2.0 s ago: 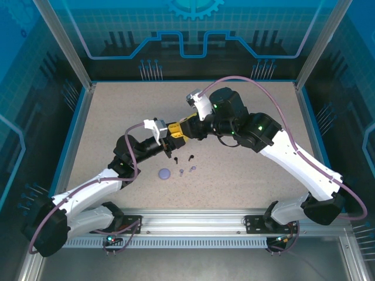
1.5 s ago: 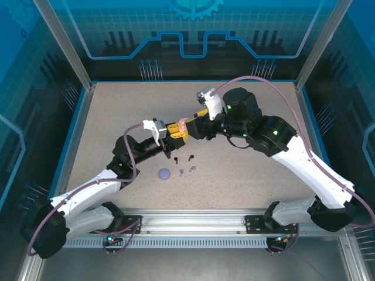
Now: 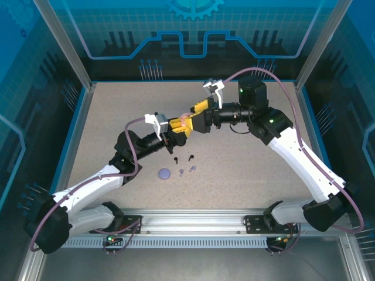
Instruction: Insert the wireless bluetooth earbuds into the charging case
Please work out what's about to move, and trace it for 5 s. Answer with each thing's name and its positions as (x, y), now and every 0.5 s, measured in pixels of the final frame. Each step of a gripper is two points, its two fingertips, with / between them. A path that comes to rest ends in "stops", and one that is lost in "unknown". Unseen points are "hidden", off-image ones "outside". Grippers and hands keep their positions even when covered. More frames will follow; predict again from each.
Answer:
pink round charging case: (186, 119) (186, 119) (187, 121) (190, 124) (202, 130) hidden hidden (204, 146) stops
robot's left gripper: (189, 122)/(191, 126) (189, 122)/(191, 126) (189, 123)/(191, 126) (190, 124)/(192, 127) (203, 130)/(206, 131) (204, 146)/(207, 145) (204, 149)/(208, 148) (199, 147)/(207, 146) (182, 131)/(191, 129) (144, 125)/(156, 121) (127, 131)/(143, 125)
robot's right gripper: (186, 121)/(191, 111) (184, 124)/(191, 116) (187, 123)/(191, 116) (198, 120)/(211, 110) (229, 128)/(250, 127) (233, 131)/(254, 131) (232, 131)/(253, 131) (231, 138)/(253, 136) (222, 137)/(242, 132) (197, 141)/(211, 128) (188, 146)/(191, 128)

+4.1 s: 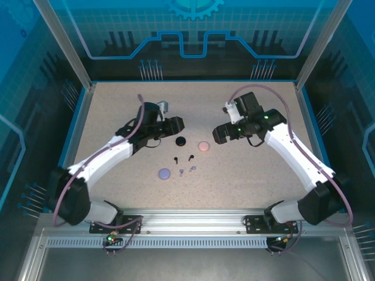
black round charging case: (180, 141) (180, 141) (180, 141) (180, 141) (180, 141) (180, 141) (181, 140) (184, 132) (185, 126) stops
robot's left gripper: (174, 127)/(183, 124) (137, 126)/(151, 121) (126, 133)/(142, 127) (118, 138)/(136, 132) (116, 137)/(136, 132) (116, 138)/(136, 132) (115, 138)/(135, 131) (125, 138)/(143, 133) (157, 127)/(165, 123) (173, 126)/(179, 124) (180, 128)/(184, 127)
robot's right gripper: (217, 136)/(237, 129) (194, 143)/(206, 128) (186, 145)/(188, 126) (182, 147)/(181, 129) (182, 149)/(181, 133) (182, 148)/(181, 136) (181, 147)/(181, 138) (182, 137)/(183, 127) (187, 131)/(188, 119) (185, 133)/(186, 121) (184, 133)/(184, 121)

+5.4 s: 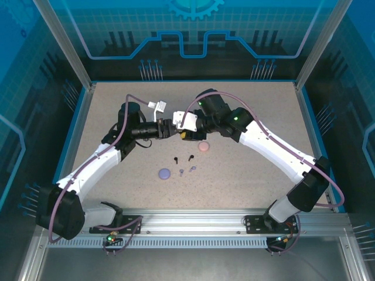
black round charging case: (181, 127) (180, 127) (180, 127) (179, 126) (181, 123) (185, 123) (188, 124) (188, 124) (186, 123) (184, 125) (182, 127)
robot's right gripper: (182, 134)/(183, 122) (182, 135)/(182, 123) (182, 133)/(183, 122) (182, 134)/(183, 121) (191, 138)/(197, 112) (192, 133)/(198, 110) (190, 127)/(195, 108) (191, 123)/(197, 104) (190, 118)/(197, 101) (189, 116)/(196, 98) (194, 111)/(203, 93)

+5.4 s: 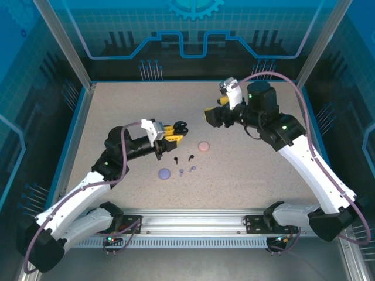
black round charging case: (180, 129) (171, 132) (167, 134) (165, 135) (165, 135) (165, 136) (165, 137) (166, 138) (170, 135) (178, 130) (185, 125)
robot's left gripper: (180, 132)/(182, 136) (171, 135)/(173, 139) (167, 137)/(169, 141) (165, 138)/(168, 142) (165, 138)/(167, 143) (165, 138)/(167, 143) (166, 139)/(168, 144) (166, 140)/(168, 144) (169, 140)/(171, 144) (178, 132)/(180, 135) (187, 128)/(189, 131)
robot's right gripper: (206, 111)/(218, 102) (198, 151)/(209, 150) (188, 158)/(198, 158) (186, 157)/(195, 157) (188, 157)/(196, 157) (187, 157)/(194, 157) (187, 157)/(193, 157) (189, 157)/(193, 157) (191, 143)/(195, 143) (201, 117)/(206, 117) (197, 112)/(201, 111)

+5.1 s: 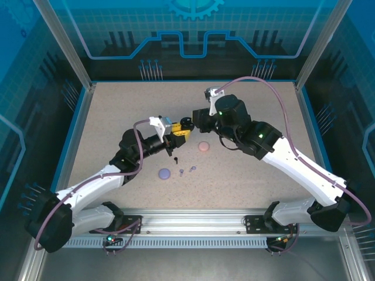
black round charging case: (187, 124) (187, 124) (186, 124) (186, 123) (186, 123) (182, 122) (178, 123) (169, 125) (162, 128) (159, 131) (159, 131)
black earbud: hidden hidden hidden hidden hidden (180, 124) (178, 124) (169, 127) (163, 130) (159, 132) (159, 133)
robot's left gripper: (187, 128)/(189, 131) (187, 126)/(189, 129) (187, 126)/(189, 129) (187, 126)/(189, 129) (187, 125)/(189, 128) (182, 125)/(184, 128) (180, 127)/(182, 130) (168, 128)/(170, 132) (161, 132)/(164, 137) stops
robot's right gripper: (195, 113)/(199, 112) (189, 117)/(194, 116) (189, 117)/(193, 116) (188, 119)/(193, 118) (186, 121)/(196, 119) (198, 112)/(220, 108) (195, 117)/(215, 113) (185, 133)/(202, 132) (175, 151)/(188, 149) (171, 158)/(180, 156) (173, 159)/(180, 158)

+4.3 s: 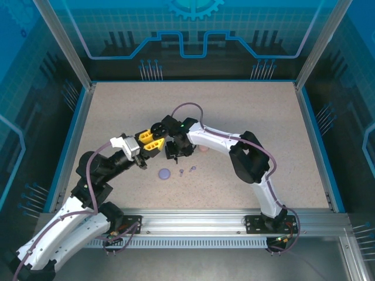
black round charging case: (159, 131) (159, 131) (159, 132) (158, 132) (158, 132) (158, 132) (164, 131) (173, 130) (181, 128) stops
black earbud: (159, 132) (159, 132) (159, 133) (159, 133) (159, 133) (159, 133) (164, 132) (173, 131) (182, 130) hidden hidden
black earbud: (176, 160) (176, 160) (176, 160) (176, 160) (176, 160) (178, 158) hidden hidden (185, 128) (182, 129) (178, 130)
robot's left gripper: (160, 133)/(163, 137) (160, 134)/(163, 138) (160, 134)/(163, 138) (160, 134)/(163, 138) (160, 134)/(163, 138) (160, 135)/(163, 139) (162, 135)/(165, 139) (175, 131)/(177, 135) (182, 132)/(184, 135) stops
robot's right gripper: (171, 157)/(182, 155) (172, 159)/(179, 157) (173, 160)/(179, 158) (173, 160)/(179, 158) (174, 160)/(178, 159) (177, 160)/(180, 159) (188, 139)/(192, 138) (196, 117)/(200, 115) (188, 124)/(192, 120) (180, 124)/(183, 120) (180, 127)/(183, 123)

